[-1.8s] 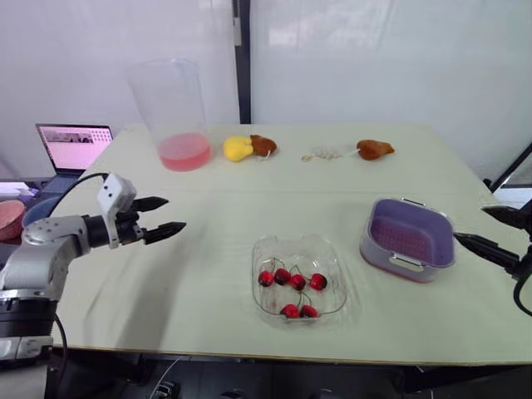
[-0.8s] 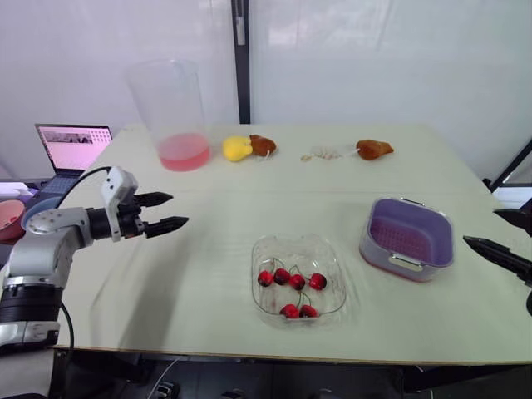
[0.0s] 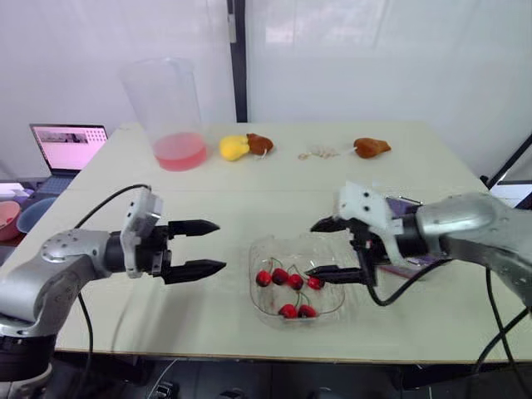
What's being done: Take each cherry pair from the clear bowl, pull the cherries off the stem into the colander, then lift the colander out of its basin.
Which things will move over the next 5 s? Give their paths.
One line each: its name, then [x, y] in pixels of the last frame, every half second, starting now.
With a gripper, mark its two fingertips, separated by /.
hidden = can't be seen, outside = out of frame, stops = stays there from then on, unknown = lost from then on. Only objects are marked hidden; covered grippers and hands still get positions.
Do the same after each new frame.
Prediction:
red cherry: [263, 278] [260, 278] [259, 275] [261, 270] [261, 268] stops
left gripper: [220, 227]/[226, 264] [227, 227]/[235, 266] [231, 226]/[241, 265] [230, 222]/[242, 261] [231, 219]/[243, 257] [231, 217]/[243, 255] [232, 216]/[243, 253] [232, 215]/[243, 253] [233, 214]/[243, 251] [231, 212]/[241, 249] [229, 210]/[239, 247]
right gripper: [310, 229]/[304, 273] [302, 251]/[301, 288] [298, 266]/[301, 294] [297, 269]/[302, 287] [295, 270]/[299, 285] [294, 269]/[298, 282] [292, 268]/[296, 280] [289, 268]/[292, 282] [286, 267]/[289, 278] [281, 266]/[281, 277] [275, 266]/[274, 283]

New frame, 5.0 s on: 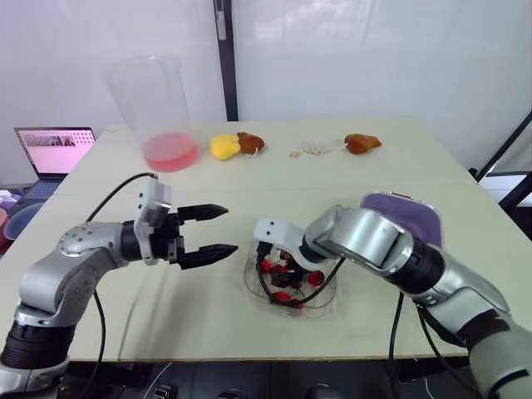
red cherry: [278, 272] [278, 272] [278, 269] [279, 244] [278, 217] [277, 191] [274, 174] [270, 170] [273, 170] [279, 173] [286, 176]
red cherry: [263, 266] [263, 266] [263, 266] [258, 245] [258, 220] [258, 194] [257, 176] [253, 170] [255, 170] [261, 173] [267, 175]
green forked cherry stem: hidden hidden hidden [274, 229] [271, 203] [269, 176] [267, 158] [265, 152] [269, 152] [277, 155] [284, 158]
left gripper: [229, 210]/[239, 247] [228, 210]/[238, 247] [229, 209]/[238, 245] [220, 175]/[234, 197] [239, 164]/[252, 180] [258, 153]/[270, 164] [269, 145]/[278, 151] [267, 141]/[271, 144] [271, 141]/[272, 143] [278, 144]/[280, 146] [286, 147]/[288, 149]
right gripper: [275, 266]/[274, 283] [276, 268]/[274, 287] [278, 263]/[278, 277] [280, 239]/[281, 251] [278, 211]/[280, 224] [276, 184]/[278, 196] [286, 159]/[283, 178] [313, 138]/[296, 176] [315, 139]/[296, 176] [301, 155]/[285, 178] [287, 171]/[275, 180]

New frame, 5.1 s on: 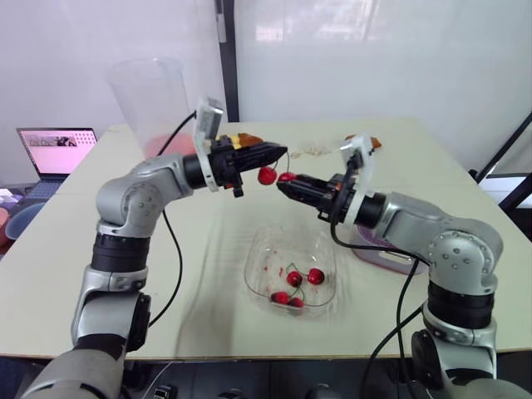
red cherry: [287, 180] [315, 202] [401, 210] hidden hidden hidden hidden [398, 226] [398, 226] hidden hidden
red cherry: [267, 175] [266, 179] [270, 183] [280, 182] [290, 181] [296, 191] [300, 208] [366, 221] [415, 241] [419, 251] [418, 251]
green forked cherry stem: [283, 160] [279, 165] [285, 168] [295, 167] [305, 166] [309, 165] [310, 165] [296, 170] [278, 180] [247, 205] [204, 240]
left gripper: [286, 147]/[288, 149] [283, 151]/[285, 152] [289, 155]/[291, 157] [299, 153]/[301, 155] [309, 151]/[312, 153] [315, 150]/[317, 152] [317, 149]/[319, 151] [303, 154]/[305, 156] [284, 165]/[285, 167] [243, 185]/[246, 187] [185, 209]/[189, 211]
right gripper: [288, 175]/[277, 185] [316, 197]/[305, 206] [393, 202]/[382, 213] [352, 190]/[338, 204] [311, 178]/[294, 194] [297, 184]/[280, 199] [299, 201]/[286, 213] [366, 214]/[354, 227] [394, 193]/[379, 213] [366, 181]/[354, 208] [338, 188]/[332, 219]

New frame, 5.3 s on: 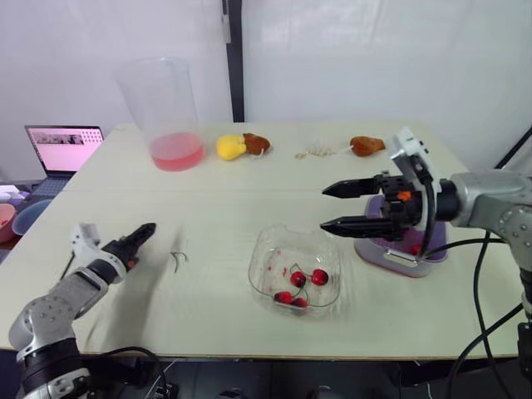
red cherry: [320, 277] [316, 277] [316, 277] [316, 275] hidden [314, 273] [313, 272] [313, 273] [313, 273] [299, 267] [293, 262]
red cherry: [298, 279] [294, 278] [294, 278] [294, 278] [294, 278] [293, 276] [293, 277] [294, 276] [294, 273] [280, 271] [273, 266]
left gripper: [150, 224]/[155, 225] [204, 180]/[224, 195] [224, 232]/[238, 260] [228, 238]/[242, 268] [234, 239]/[248, 269] [235, 234]/[249, 262] [231, 234]/[246, 262] [230, 232]/[244, 260] [232, 227]/[245, 254] [233, 226]/[247, 253] [235, 224]/[249, 251]
right gripper: [322, 192]/[319, 225] [311, 205]/[308, 245] [303, 254]/[298, 280] [306, 264]/[298, 290] [295, 267]/[289, 288] [292, 265]/[288, 280] [281, 260]/[276, 275] [288, 262]/[283, 277] [296, 266]/[293, 280] [285, 263]/[288, 277] [286, 254]/[284, 273]

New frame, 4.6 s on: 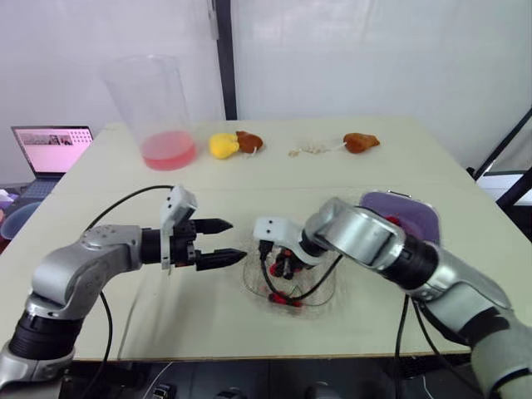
red cherry: [296, 265] [293, 261] [292, 258] [293, 256] [293, 255] hidden [274, 160] [270, 164] [269, 164] [271, 171] [279, 184]
red cherry: [276, 270] [272, 265] [271, 262] [273, 262] [269, 243] [263, 168] [252, 171] [247, 177] [247, 178] [247, 183] [251, 192]
green forked cherry stem: hidden hidden [273, 250] [274, 249] [272, 227] [264, 153] [256, 157] [250, 162] [247, 165] [249, 169] [256, 178]
left gripper: [234, 225]/[248, 253] [235, 223]/[249, 251] [236, 222]/[249, 250] [235, 222]/[249, 249] [235, 206]/[249, 227] [235, 158]/[248, 163] [249, 150]/[264, 158] [254, 148]/[266, 154] [256, 149]/[258, 151] [258, 156]/[261, 157] [267, 167]/[269, 168]
right gripper: [282, 262]/[287, 277] [287, 252]/[284, 272] [290, 248]/[283, 272] [292, 251]/[287, 272] [293, 230]/[294, 243] [284, 155]/[285, 168] [274, 151]/[274, 169] [269, 154]/[270, 174] [276, 151]/[271, 180] [296, 156]/[282, 193] [303, 172]/[287, 202]

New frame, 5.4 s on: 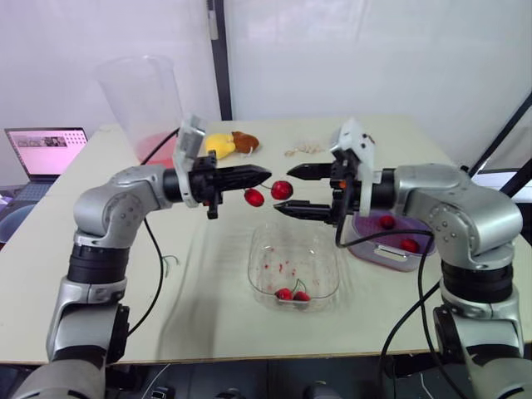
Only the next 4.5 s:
red cherry: [282, 190] [283, 189] [281, 190] [292, 202] [357, 211] [389, 232] [387, 245] stops
red cherry: [254, 197] [255, 198] [255, 197] [257, 194] [261, 191] [264, 188] [273, 192] [279, 196] [300, 199] [333, 203]
green forked cherry stem: [258, 183] [259, 184] [259, 183] [263, 180] [267, 176] [271, 174] [278, 176] [283, 180] stops
left gripper: [269, 172]/[272, 174] [271, 172]/[274, 174] [271, 171]/[274, 173] [273, 168]/[275, 169] [275, 164]/[277, 166] [279, 161]/[281, 163] [289, 163]/[291, 166] [296, 167]/[298, 169] stops
right gripper: [286, 173]/[273, 206] [284, 179]/[273, 198] [283, 180]/[273, 196] [294, 194]/[285, 207] [360, 205]/[350, 216] [386, 187]/[372, 209] [318, 174]/[300, 208] [279, 180]/[261, 209] [299, 188]/[283, 209] [331, 195]/[319, 210]

